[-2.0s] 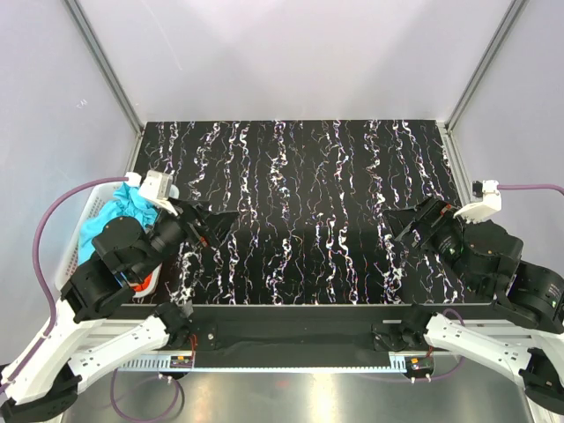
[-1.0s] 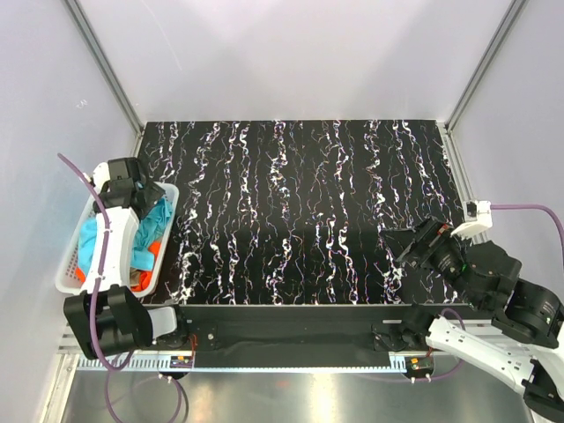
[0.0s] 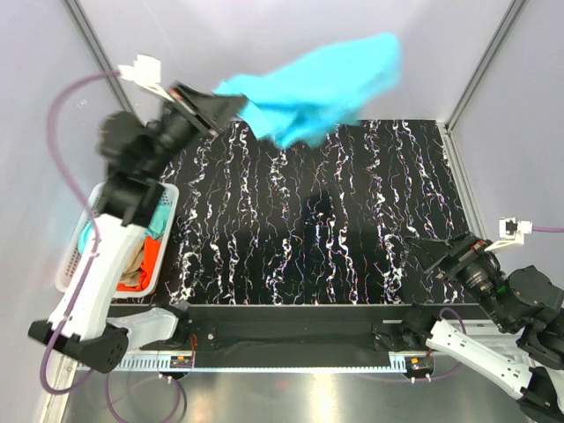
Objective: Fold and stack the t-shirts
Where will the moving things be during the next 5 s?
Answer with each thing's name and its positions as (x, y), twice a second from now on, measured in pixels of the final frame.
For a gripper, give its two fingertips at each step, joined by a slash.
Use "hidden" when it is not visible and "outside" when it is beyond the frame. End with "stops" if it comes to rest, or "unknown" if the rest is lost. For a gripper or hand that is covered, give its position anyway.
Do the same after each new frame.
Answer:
turquoise blue t-shirt: (315, 90) (375, 202) (375, 202) (375, 202) (361, 204) (308, 207) stops
robot's left gripper: (244, 98)/(247, 97) (255, 218)/(279, 212) (287, 231)/(310, 231) (285, 217)/(307, 217) (273, 204)/(273, 204) (241, 195)/(262, 192) (317, 229)/(331, 240) (319, 248)/(331, 262) (327, 247)/(335, 258) (336, 247)/(336, 247) (301, 177)/(301, 177)
robot's right gripper: (401, 237)/(421, 241) (396, 238)/(419, 250) (366, 233)/(394, 242) (367, 238)/(392, 246) (373, 199)/(400, 210) (388, 196)/(408, 210) (387, 183)/(397, 193) (387, 183)/(397, 192) (389, 191)/(399, 200) (389, 193)/(399, 202) (354, 216)/(364, 224)

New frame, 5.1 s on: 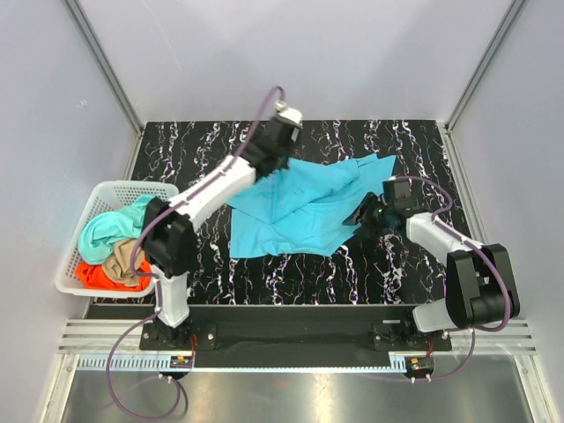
turquoise blue t-shirt: (304, 205) (300, 199) (299, 195) (299, 195) (299, 195) (300, 194) (302, 181) (287, 139) (326, 218) (334, 228) (330, 226)
robot's left gripper: (281, 158)/(281, 158) (261, 132)/(261, 132) (250, 122)/(250, 122) (246, 125)/(246, 125) (245, 123)/(245, 123) (245, 122)/(245, 122) (225, 92)/(225, 92) (132, 78)/(132, 78) (170, 131)/(170, 131) (175, 140)/(175, 140) (151, 148)/(151, 148)
robot's right gripper: (344, 223)/(354, 232) (329, 242)/(341, 250) (330, 245)/(345, 254) (376, 205)/(385, 212) (384, 196)/(392, 204) (384, 194)/(385, 195) (416, 140)/(416, 140) (465, 112)/(465, 112) (473, 146)/(473, 146) (480, 148)/(480, 148) (495, 171)/(495, 171)

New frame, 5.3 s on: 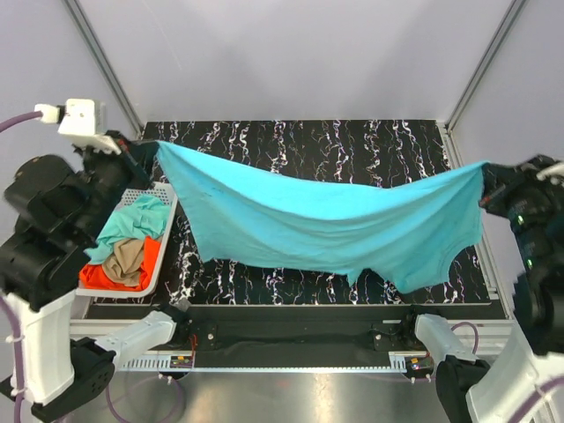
turquoise blue t-shirt: (328, 225) (331, 165) (321, 101) (314, 175) (314, 200) (313, 200) (313, 205) (313, 216) stops
robot's left gripper: (160, 141)/(160, 141) (215, 81)/(215, 81) (185, 82)/(185, 82) (204, 198)/(204, 198) (200, 226)/(200, 226) (187, 231)/(187, 231) (189, 242)/(189, 242) (178, 255)/(191, 249) (214, 230)/(235, 222) (224, 230)/(245, 225) (227, 239)/(248, 232)
robot's right gripper: (487, 159)/(487, 159) (447, 71)/(447, 71) (457, 82)/(457, 82) (406, 198)/(406, 198) (399, 233)/(399, 233) (412, 239)/(412, 239) (413, 249)/(413, 249) (409, 239)/(417, 251) (393, 227)/(402, 235) (394, 229)/(403, 237) (395, 198)/(406, 205)

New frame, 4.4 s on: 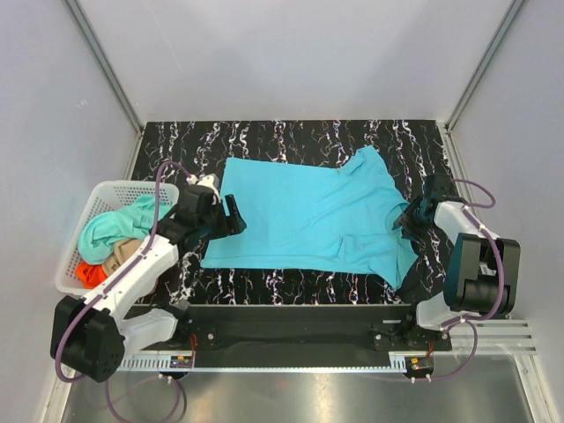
robot's left gripper: (224, 230)/(245, 225) (228, 238)/(249, 231) (220, 243)/(241, 236) (215, 244)/(237, 237) (217, 242)/(238, 233) (217, 241)/(238, 233) (217, 242)/(238, 232) (218, 242)/(239, 232) stops
robot's right gripper: (394, 228)/(403, 235) (396, 200)/(407, 208) (386, 166)/(396, 172) (385, 157)/(385, 157) (379, 148)/(385, 149) (377, 153)/(381, 154) (377, 149)/(377, 149) (375, 148)/(380, 149) (380, 158)/(386, 159) (373, 162)/(374, 162) (376, 148)/(376, 148)

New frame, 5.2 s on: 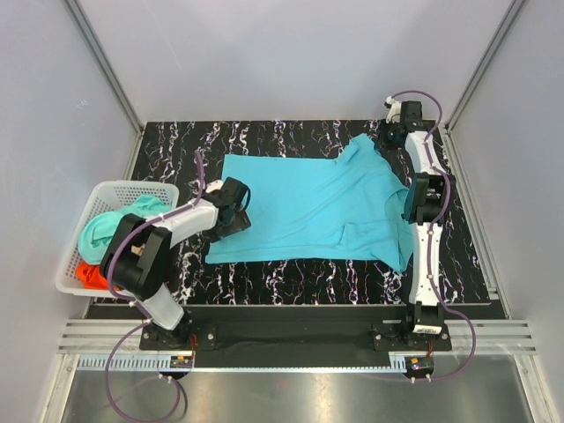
robot's left gripper: (222, 238)/(242, 229) (223, 204)/(247, 196) (226, 223)/(250, 218) (224, 229)/(247, 224) (214, 235)/(236, 226) (204, 252)/(217, 238) (207, 259)/(219, 241) stops
robot's right gripper: (375, 146)/(379, 146) (391, 138)/(403, 140) (392, 213)/(402, 217) (388, 219)/(398, 223) (393, 222)/(394, 223) (394, 219)/(394, 219) (393, 217)/(394, 218) (392, 221)/(397, 223) (392, 223)/(398, 226) (394, 221)/(399, 224) (397, 221)/(397, 221)

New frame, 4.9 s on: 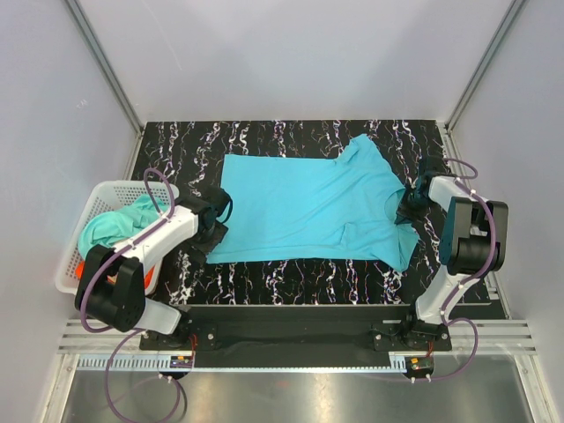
robot's left gripper: (204, 261)/(217, 242) (203, 261)/(217, 242) (208, 262)/(218, 246) (206, 265)/(212, 252) (207, 263)/(212, 252) (208, 263)/(213, 253) (211, 259)/(211, 259) (212, 258)/(213, 255) (213, 254)/(213, 254) (214, 249)/(214, 249) (212, 239)/(212, 239)
robot's right gripper: (397, 221)/(397, 222) (397, 218)/(397, 218) (398, 207)/(398, 207) (397, 204)/(397, 204) (396, 203)/(396, 203) (396, 203)/(396, 203) (396, 202)/(396, 202) (397, 200)/(397, 200) (398, 200)/(398, 200) (401, 196)/(401, 196) (403, 195)/(403, 195)

